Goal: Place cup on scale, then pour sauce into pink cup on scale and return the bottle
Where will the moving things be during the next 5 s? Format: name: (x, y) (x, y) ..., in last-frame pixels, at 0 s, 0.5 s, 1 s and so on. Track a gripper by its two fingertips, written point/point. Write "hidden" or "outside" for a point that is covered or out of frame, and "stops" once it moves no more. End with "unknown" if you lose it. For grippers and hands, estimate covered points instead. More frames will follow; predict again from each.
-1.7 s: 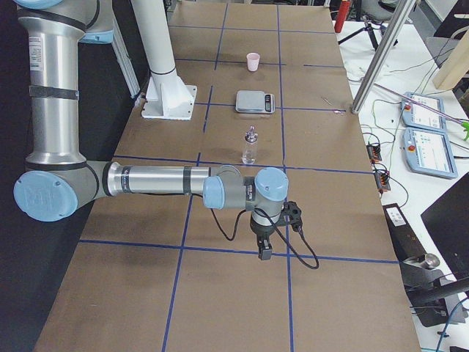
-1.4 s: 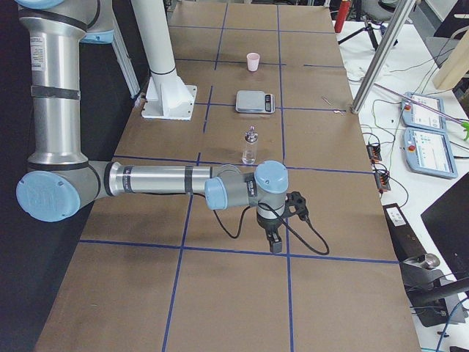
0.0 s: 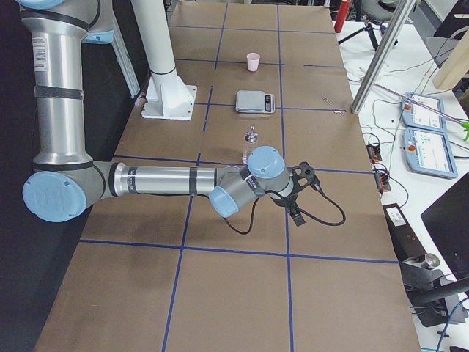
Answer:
pink cup: (253, 62) (253, 62) (253, 62) (253, 62) (253, 62) (253, 62) (253, 62) (252, 65) (251, 68) (253, 80) (253, 88)
robot's left gripper: outside (277, 17)/(275, 22) (267, 38)/(267, 41) (261, 48)/(261, 51) (256, 53)/(255, 56) (253, 55)/(253, 58) (253, 57)/(253, 57) (252, 56)/(252, 56) (252, 62)/(252, 62) (255, 76)/(255, 76) (253, 82)/(253, 82)
robot's right gripper: (288, 199)/(300, 221) (285, 201)/(296, 223) (282, 203)/(293, 225) stops

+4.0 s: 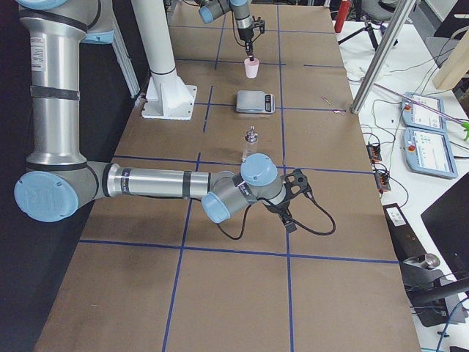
pink cup: (251, 68) (253, 80) (253, 88) (253, 90) stops
robot's left gripper: (252, 62)/(252, 62) (255, 76)/(255, 76) (253, 82)/(253, 82) (253, 83)/(253, 83) (254, 86)/(254, 87) (254, 82)/(253, 88) (254, 64)/(250, 72) (270, 33)/(265, 42) (280, 2)/(275, 11) outside outside
robot's right gripper: (281, 204)/(292, 227) (281, 204)/(292, 226) (281, 204)/(292, 226) (281, 204)/(292, 226) (281, 205)/(292, 227) (281, 205)/(292, 227) (281, 204)/(292, 226) (281, 172)/(288, 195) (269, 125)/(272, 146) (249, 94)/(250, 111) (235, 103)/(237, 118)

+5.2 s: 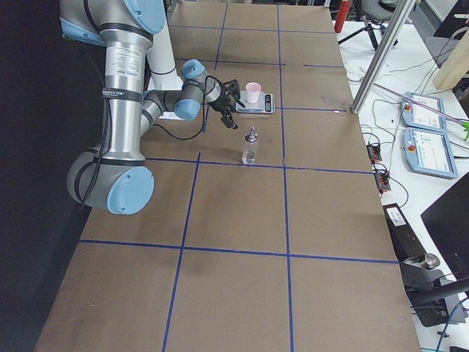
clear glass sauce bottle with metal spout: (250, 147) (250, 147) (250, 147) (250, 147) (250, 147) (250, 147) (251, 146) (256, 136) (263, 127) (270, 120) (270, 110)
robot's right gripper: (235, 113)/(237, 128) (241, 136)/(243, 151) (243, 139)/(245, 154) (247, 139)/(249, 154) (249, 141)/(251, 156) (250, 141)/(252, 155) (254, 141)/(255, 151) (257, 134)/(259, 144) (266, 120)/(270, 127) (272, 114)/(278, 116) (271, 105)/(276, 100)

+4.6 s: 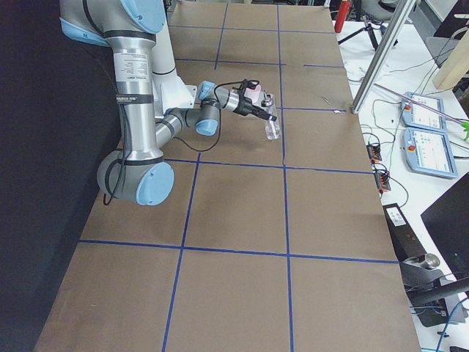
clear glass sauce bottle with metal spout: (270, 120) (270, 109) (269, 99) (270, 94) (272, 92) (273, 90) stops
robot's right gripper: (273, 113)/(279, 115) (270, 104)/(275, 98) (267, 99)/(270, 88) (270, 97)/(272, 85) (274, 97)/(275, 85) (274, 95)/(276, 82) (275, 93)/(275, 80) stops

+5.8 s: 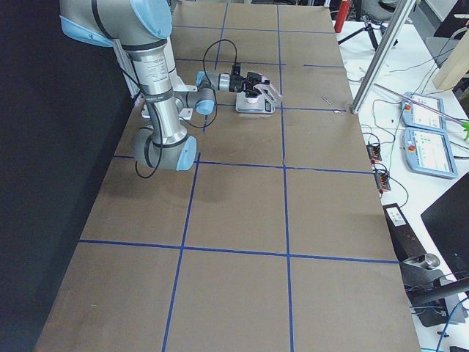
clear glass sauce bottle with metal spout: (268, 92) (266, 92) (263, 92) (258, 107) (254, 120) (255, 128) (256, 140) (256, 140) stops
robot's right gripper: (268, 92)/(270, 84) (266, 88)/(269, 87) (261, 93)/(265, 96) (256, 104)/(261, 109) (256, 116)/(260, 124) (258, 125)/(260, 135) (259, 136)/(262, 146) (264, 137)/(266, 147) (257, 136)/(259, 146) stops

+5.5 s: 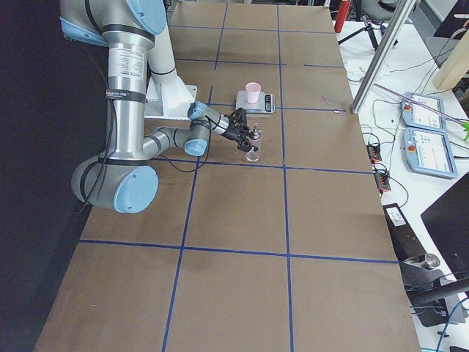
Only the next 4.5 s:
robot's right gripper: (256, 140)/(258, 150) (256, 141)/(257, 151) (256, 142)/(257, 152) (256, 143)/(257, 153) (254, 141)/(256, 155) (254, 141)/(256, 156) (250, 144)/(252, 158) (241, 147)/(243, 161) (234, 154)/(236, 169) (245, 172)/(250, 187)

